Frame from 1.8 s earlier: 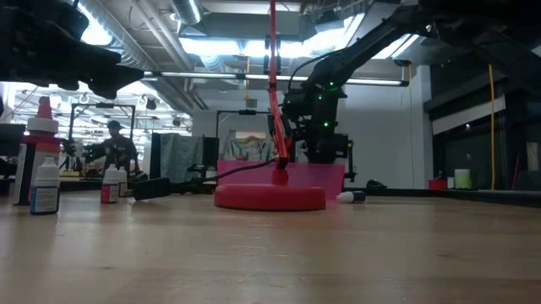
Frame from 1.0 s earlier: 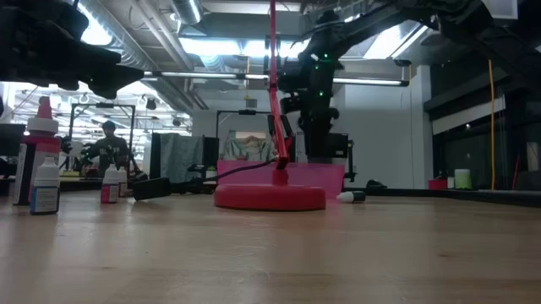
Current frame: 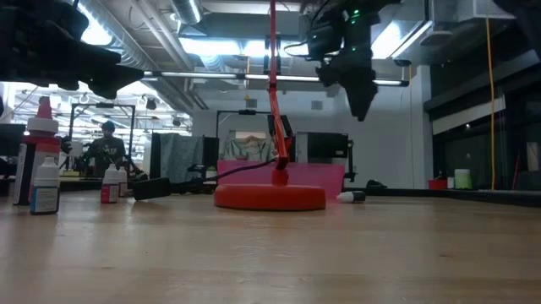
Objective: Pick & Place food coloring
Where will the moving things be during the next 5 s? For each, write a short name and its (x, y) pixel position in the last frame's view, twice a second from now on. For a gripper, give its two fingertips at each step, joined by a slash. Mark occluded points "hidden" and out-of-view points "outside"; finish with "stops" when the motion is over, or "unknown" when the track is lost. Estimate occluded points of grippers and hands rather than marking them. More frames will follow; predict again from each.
robot's right gripper: (359, 115)/(366, 120) (381, 126)/(403, 132) (364, 145)/(390, 154) (348, 165)/(370, 176) (332, 167)/(355, 174) (336, 180)/(361, 187) (344, 193)/(370, 201) (348, 197)/(375, 204) (351, 197)/(378, 202) (355, 198)/(383, 201) (358, 201)/(387, 201)

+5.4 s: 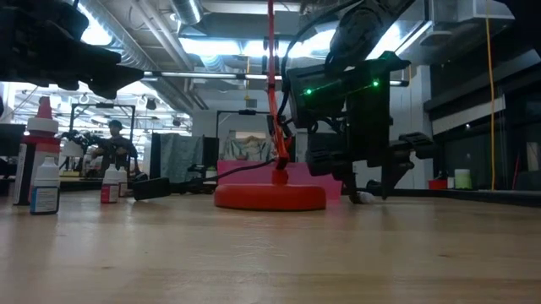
robot's right gripper: (357, 205)/(384, 201) (359, 207)/(384, 200) (363, 201)/(388, 194) (381, 164)/(408, 158) (392, 159)/(417, 161) (383, 191)/(403, 194) (365, 186)/(385, 191) (358, 199)/(378, 204) (354, 200)/(372, 203) (352, 204)/(364, 206) (353, 205)/(363, 206)

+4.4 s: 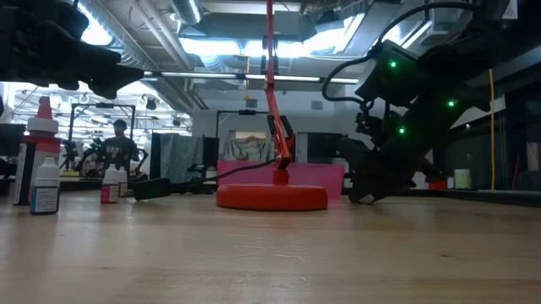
small food coloring bottle with white cap: (362, 198) (360, 194) (360, 180) (356, 141) (341, 104) (334, 111) (328, 131) (321, 152) (322, 163) (324, 163) (324, 168)
robot's right gripper: (351, 204)/(364, 206) (353, 205)/(363, 206) (356, 186)/(362, 188) (351, 138)/(355, 141) (340, 101)/(345, 105) (329, 116)/(333, 119) (319, 136)/(324, 138) (319, 154)/(324, 156) (318, 166)/(323, 168) (320, 166)/(325, 168) (322, 170)/(328, 172)

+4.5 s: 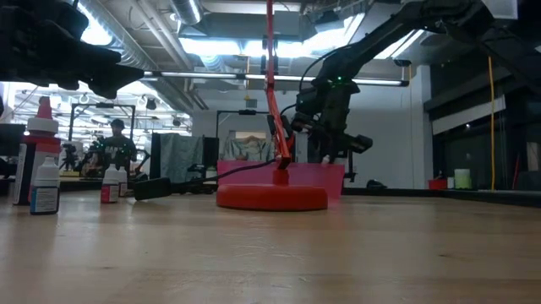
robot's right gripper: (320, 166)/(325, 168) (322, 170)/(328, 172) (327, 174)/(332, 176) (323, 175)/(329, 177) (322, 180)/(328, 182) (319, 179)/(332, 183) (310, 169)/(325, 173) (325, 130)/(334, 132) (364, 82)/(373, 84) (449, 59)/(455, 66) outside/(534, 63)

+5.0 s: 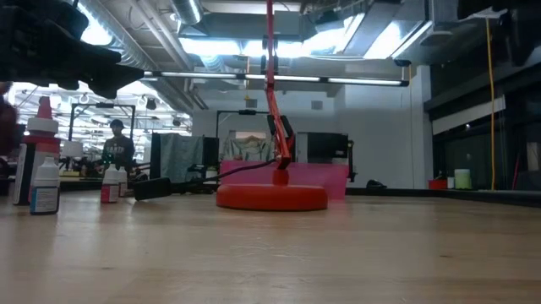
large orange food coloring bottle: hidden hidden hidden hidden hidden hidden (522, 132) (435, 125) (361, 124) (326, 133) (302, 144)
robot's right gripper: outside/(534, 63) outside outside outside outside outside outside (421, 103)/(423, 108) (356, 105)/(361, 108) (328, 121)/(333, 123) (300, 130)/(304, 132)

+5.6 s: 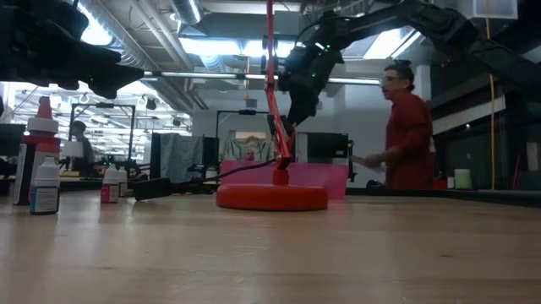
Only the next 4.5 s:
large orange food coloring bottle: (286, 140) (287, 151) (288, 162) (289, 168) stops
robot's right gripper: (289, 124)/(291, 127) (296, 149)/(297, 152) (295, 158)/(296, 160) (290, 155)/(293, 158) (295, 134)/(298, 137) (331, 111)/(338, 116) (377, 106)/(384, 113) (511, 72)/(502, 90) outside outside

